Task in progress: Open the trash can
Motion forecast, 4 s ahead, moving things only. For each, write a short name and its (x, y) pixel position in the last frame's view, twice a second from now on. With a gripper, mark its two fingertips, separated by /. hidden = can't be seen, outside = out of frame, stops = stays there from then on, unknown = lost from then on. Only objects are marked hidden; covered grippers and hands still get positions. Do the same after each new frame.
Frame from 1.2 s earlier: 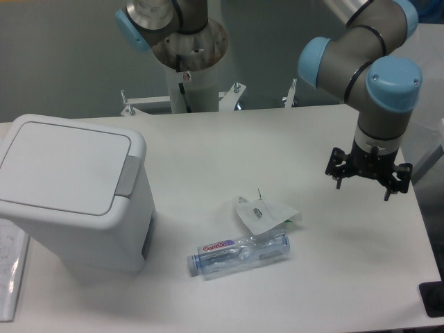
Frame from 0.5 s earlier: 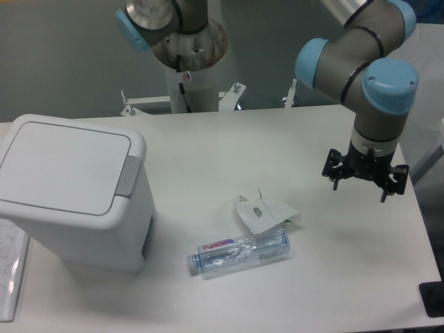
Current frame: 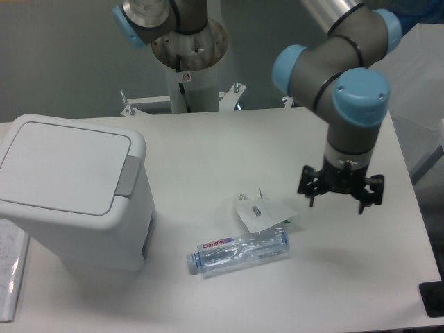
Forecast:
gripper: (357, 208)/(312, 201) (311, 232)/(265, 227) (260, 212)/(210, 202) (200, 193)/(147, 177) (186, 194)/(135, 178) (181, 196)/(132, 182) (182, 195)/(131, 181) (253, 199)/(199, 197) (339, 191)/(288, 195)

